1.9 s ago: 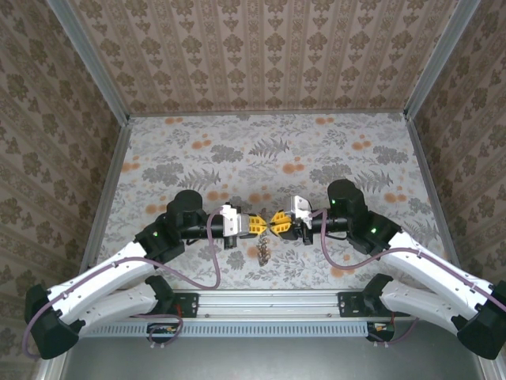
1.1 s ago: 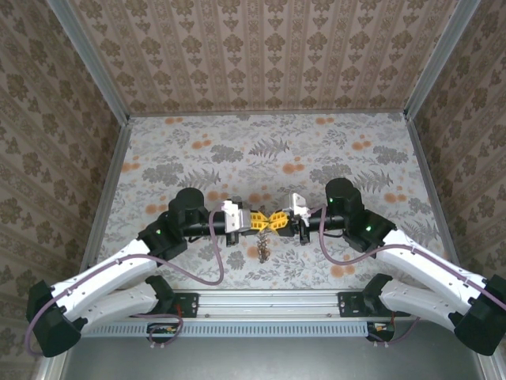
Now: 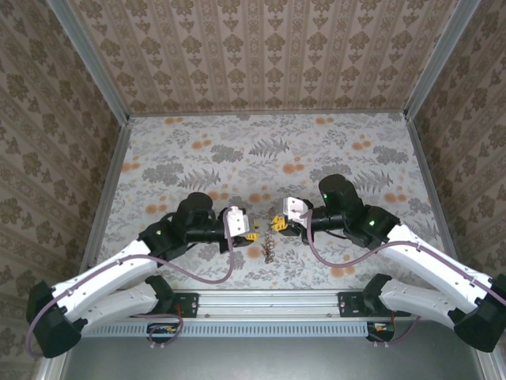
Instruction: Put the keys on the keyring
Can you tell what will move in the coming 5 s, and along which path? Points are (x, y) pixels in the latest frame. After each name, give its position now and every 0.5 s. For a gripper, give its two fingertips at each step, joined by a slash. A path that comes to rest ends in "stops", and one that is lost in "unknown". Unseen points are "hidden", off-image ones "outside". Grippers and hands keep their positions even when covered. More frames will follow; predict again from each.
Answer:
robot's left gripper: (257, 228)/(258, 235) (264, 221)/(265, 232) (268, 226)/(269, 231) (271, 226)/(271, 229) (270, 226)/(270, 230) (269, 228)/(269, 229) (266, 227)/(266, 227) (267, 227)/(267, 228) (268, 224)/(268, 225) stops

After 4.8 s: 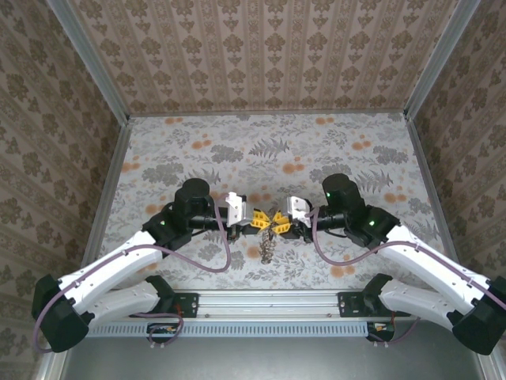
robot's left gripper: (269, 223)/(269, 224) (270, 222)/(270, 222) (262, 222)/(262, 230) (266, 223)/(266, 232) (269, 225)/(269, 233) (268, 229)/(268, 229) (264, 229)/(264, 229) (265, 229)/(265, 230) (266, 228)/(266, 229) (259, 219)/(260, 228) (268, 228)/(268, 233)
robot's right gripper: (272, 229)/(272, 224) (271, 225)/(271, 225) (272, 230)/(272, 230) (271, 234)/(271, 234) (272, 233)/(272, 233) (271, 230)/(271, 230) stops

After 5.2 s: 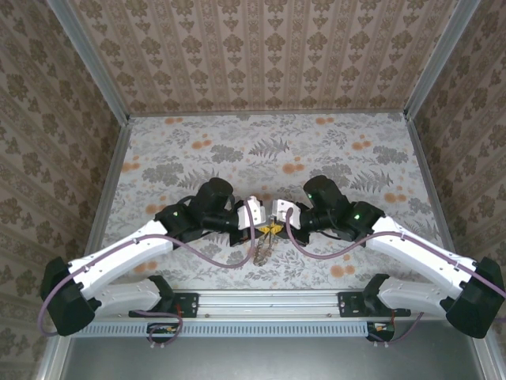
key with black tag: hidden hidden (268, 240) (266, 238) (270, 234) (268, 234) (268, 230) stops

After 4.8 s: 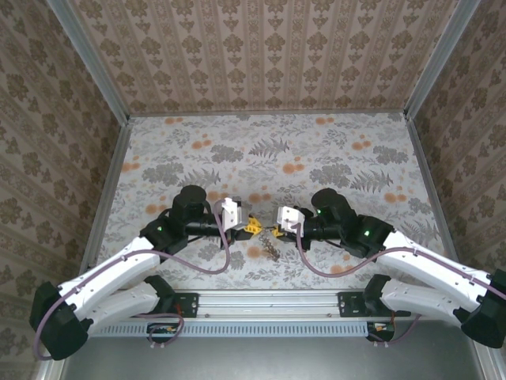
metal keyring disc with small rings and tags: (264, 240) (264, 241) (261, 243) (262, 232) (263, 220) (264, 209) (255, 198) (254, 214) (235, 186) (242, 188) (263, 192)
robot's left gripper: (261, 228)/(261, 229) (260, 228)/(260, 228) (260, 227)/(260, 228) (257, 224)/(257, 225) (258, 213)/(261, 224) (202, 192)/(226, 208) (162, 210)/(189, 202) (164, 221)/(189, 210) (162, 221)/(186, 209) (166, 220)/(189, 208) (176, 216)/(197, 206)
robot's right gripper: (272, 231)/(272, 231) (271, 232)/(271, 232) (267, 227)/(267, 227) (278, 220)/(278, 220) (275, 201)/(275, 201) (276, 179)/(276, 178) (269, 172)/(269, 172) (263, 198)/(263, 198) (242, 166)/(242, 166) (264, 190)/(264, 190) (296, 210)/(298, 203)

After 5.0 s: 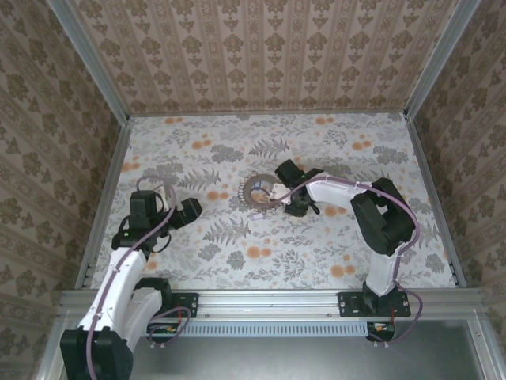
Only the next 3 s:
robot's left gripper: (176, 217)/(197, 206) (138, 197)/(169, 191) (159, 202)/(189, 210) (157, 199)/(185, 203) (158, 184)/(185, 186) (157, 179)/(184, 180) (157, 179)/(184, 180)
robot's right gripper: (296, 210)/(298, 203) (302, 186)/(322, 160) (326, 204)/(356, 189) (348, 199)/(378, 200) (343, 177)/(371, 179) (339, 173)/(366, 174) (338, 175)/(365, 175)

